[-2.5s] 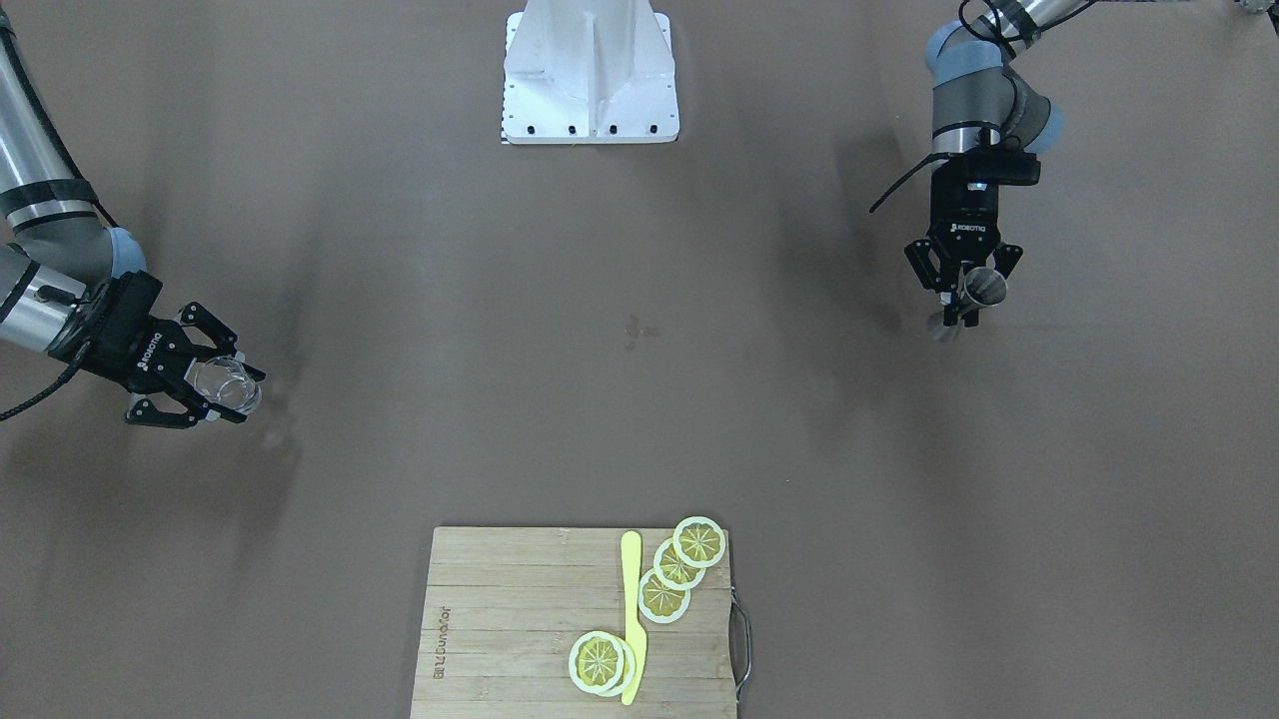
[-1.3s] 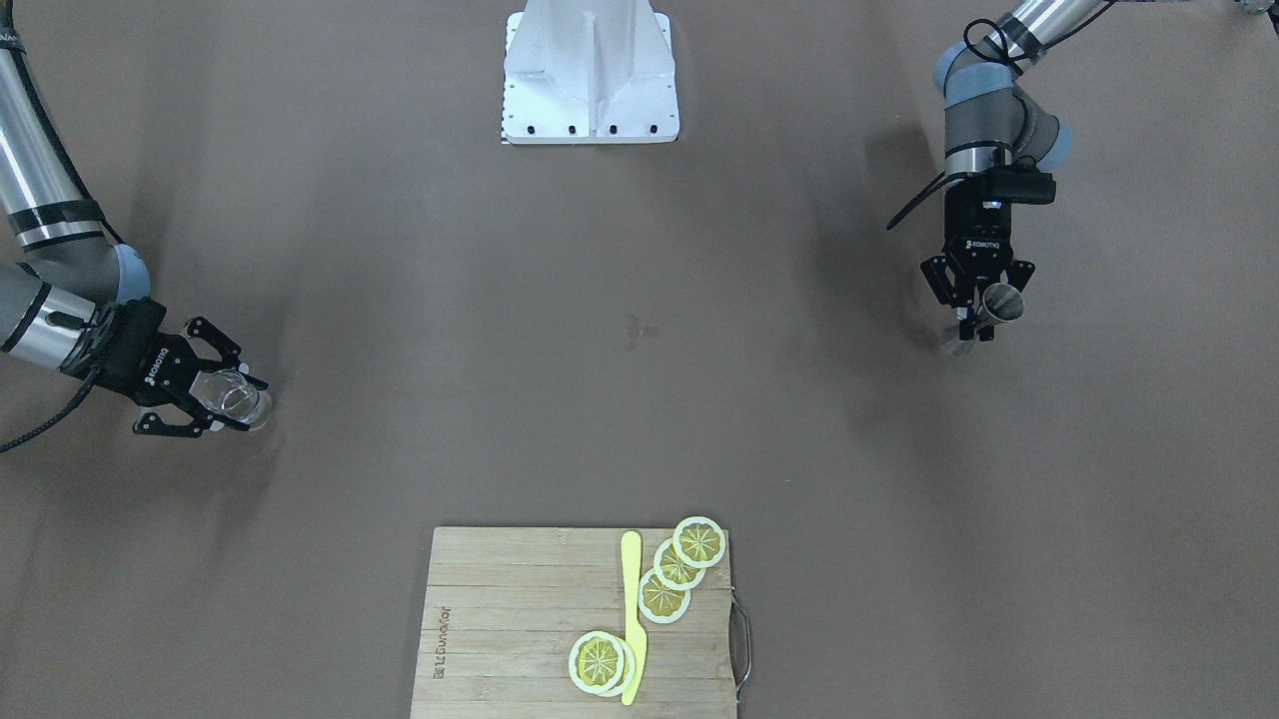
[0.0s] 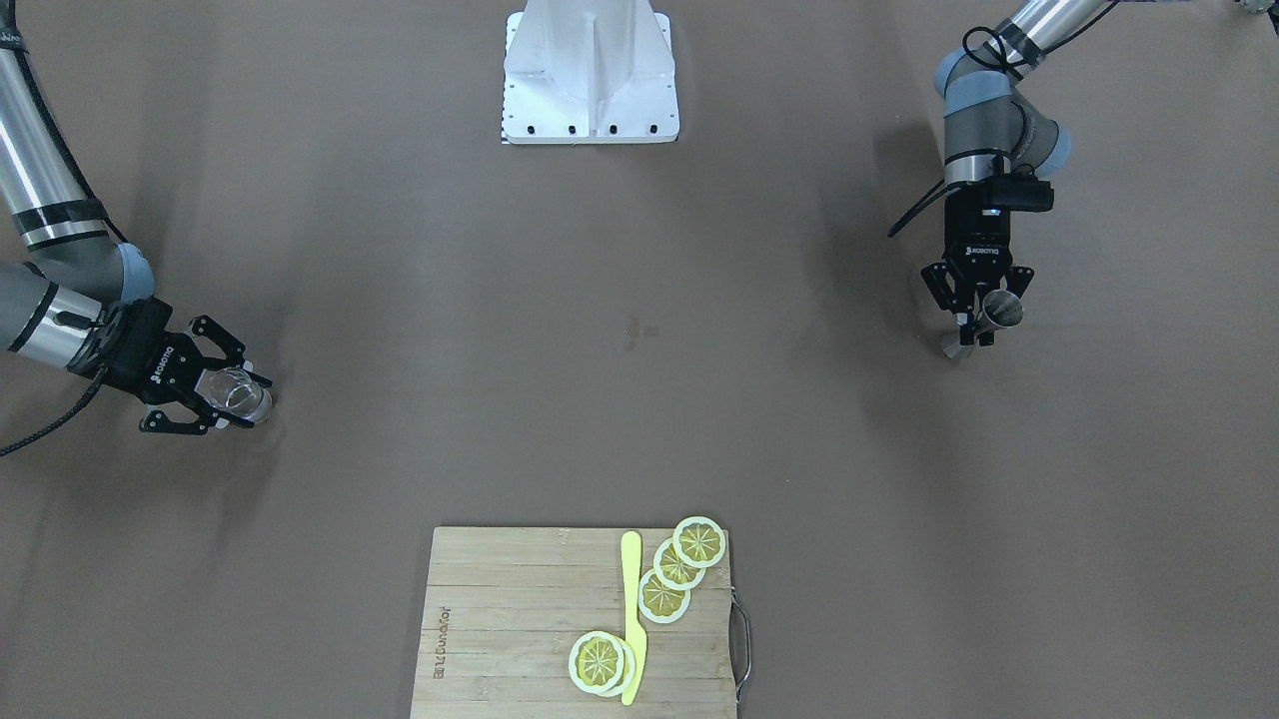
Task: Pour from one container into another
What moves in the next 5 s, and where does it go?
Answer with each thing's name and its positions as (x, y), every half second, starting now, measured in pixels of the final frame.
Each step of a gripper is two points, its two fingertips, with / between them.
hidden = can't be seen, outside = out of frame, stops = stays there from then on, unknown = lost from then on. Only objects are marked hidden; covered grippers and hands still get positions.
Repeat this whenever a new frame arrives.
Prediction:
robot's left gripper: (985, 347)/(970, 346) (988, 346)/(973, 345) (987, 345)/(972, 344) (987, 345)/(970, 344) (991, 345)/(966, 344) (997, 344)/(959, 341) (1005, 341)/(954, 338) (1010, 336)/(953, 333) (998, 324)/(933, 317) (996, 297)/(932, 286) (1013, 264)/(951, 248)
robot's right gripper: (268, 391)/(252, 427) (268, 382)/(246, 432) (268, 372)/(238, 438) (257, 372)/(226, 439) (232, 369)/(199, 440) (183, 385)/(134, 462) (77, 454)/outside outside outside outside outside

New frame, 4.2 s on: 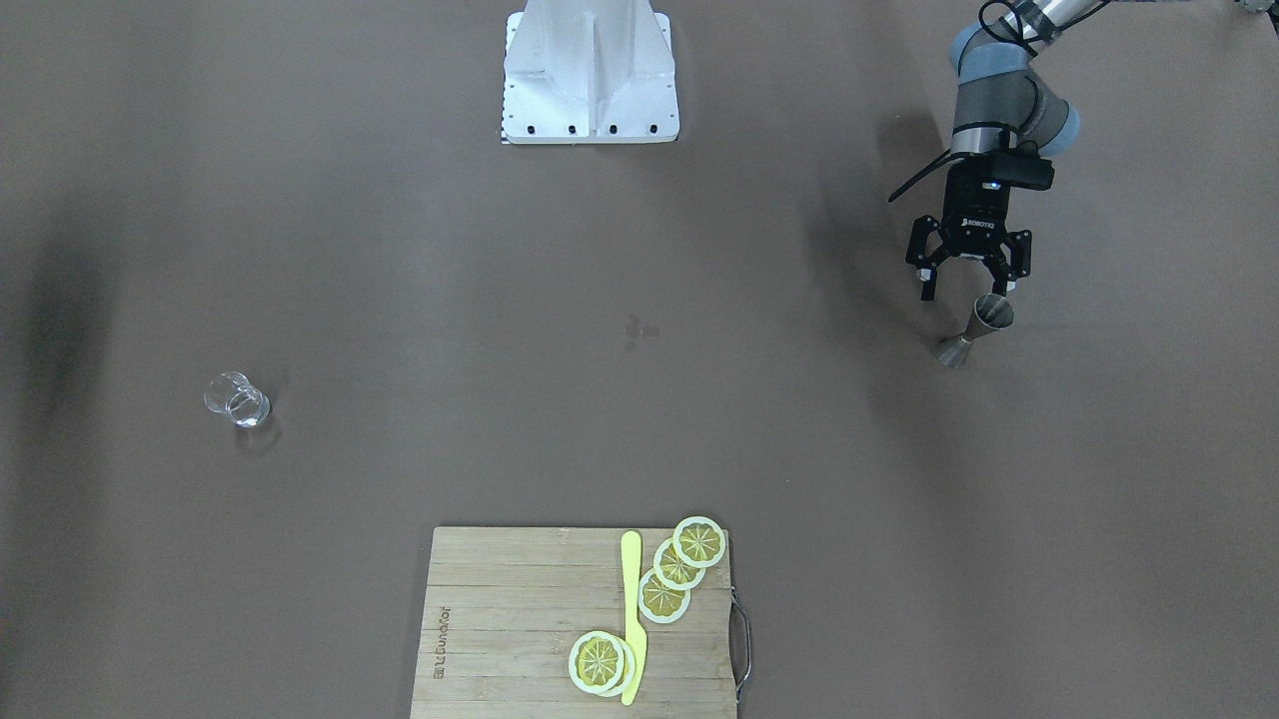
robot's left gripper: (994, 313)/(930, 305) (999, 289)/(935, 276) (1025, 246)/(965, 228) (1057, 213)/(1005, 194) (1101, 211)/(1053, 199) (1126, 222)/(1085, 224) (1129, 225)/(1084, 231) (1166, 234)/(1110, 237) (1220, 249)/(1154, 247) outside/(1217, 241) outside/(1258, 211)

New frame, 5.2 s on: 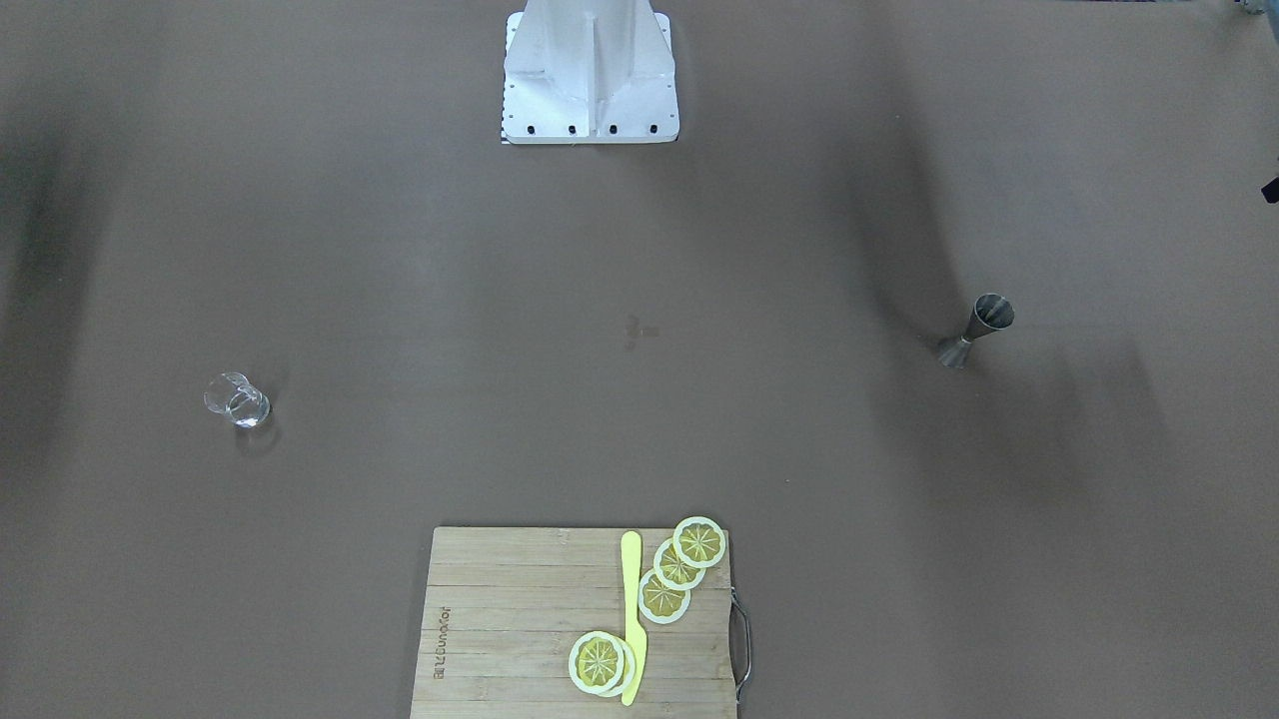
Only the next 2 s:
robot's left gripper: outside/(1266, 199) outside outside outside outside

